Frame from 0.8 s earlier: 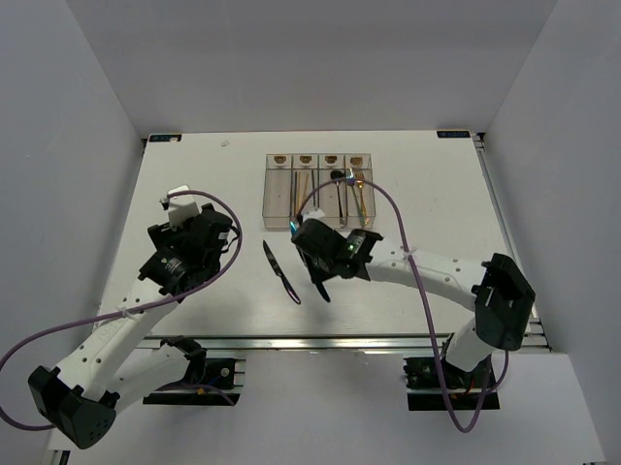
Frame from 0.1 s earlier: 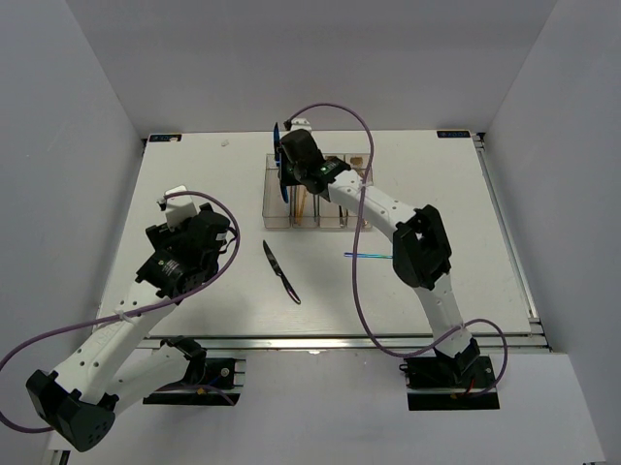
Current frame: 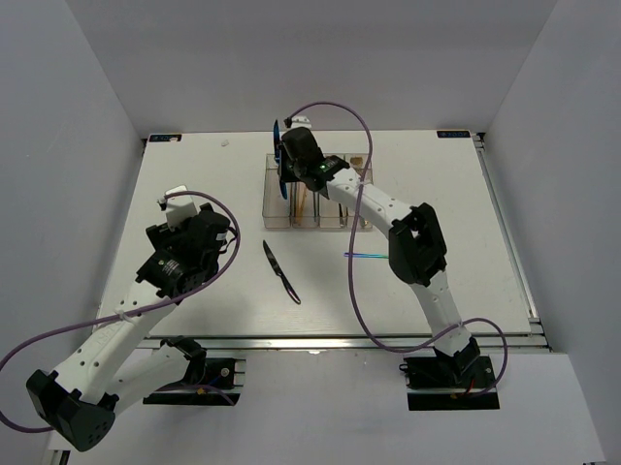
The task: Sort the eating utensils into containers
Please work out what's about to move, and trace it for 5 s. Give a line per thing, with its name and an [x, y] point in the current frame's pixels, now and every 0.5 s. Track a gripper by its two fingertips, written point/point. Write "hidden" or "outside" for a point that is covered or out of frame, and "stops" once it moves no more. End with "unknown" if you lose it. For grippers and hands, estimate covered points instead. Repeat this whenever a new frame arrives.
blue knife: [279, 160] hidden hidden hidden hidden [286, 198] [286, 198] [286, 198] hidden [286, 198] [286, 198]
black knife: [281, 272] [281, 272] [281, 272] [281, 272] [281, 272] [281, 273] [281, 276] [266, 266] [260, 203] [277, 177] [272, 198]
robot's right gripper: [280, 171]/[283, 171] [277, 178]/[280, 178] [270, 166]/[285, 165] [268, 243]/[295, 230] [283, 282]/[299, 272] [287, 287]/[291, 284] [285, 289]/[289, 287] [273, 282]/[276, 280] [264, 215]/[268, 214] [277, 191]/[281, 191] [268, 173]/[285, 174]

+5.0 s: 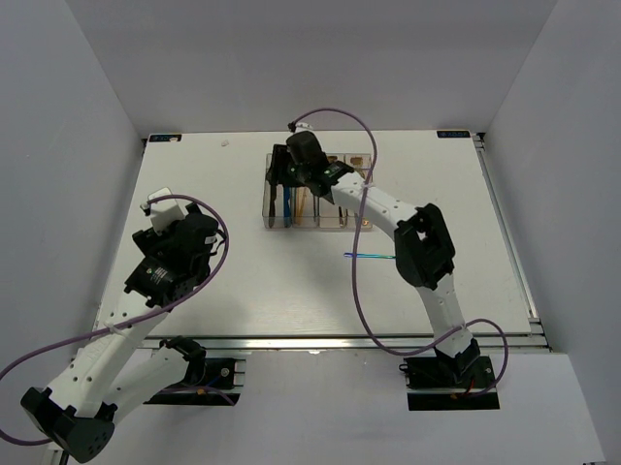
iridescent spoon with blue handle: [386, 257] [386, 257] [386, 257] [386, 257] [386, 256] [385, 255] [360, 209] [336, 175] [338, 191] [329, 193] [329, 193]
robot's right gripper: [268, 176]/[284, 177] [324, 182]/[354, 189] [385, 234]/[401, 250] [388, 253]/[397, 267] [393, 260]/[393, 260] [398, 266]/[398, 266] [369, 206]/[369, 206] [339, 162]/[339, 162] [338, 181]/[343, 181] [331, 170]/[357, 171] [381, 189]/[414, 192]

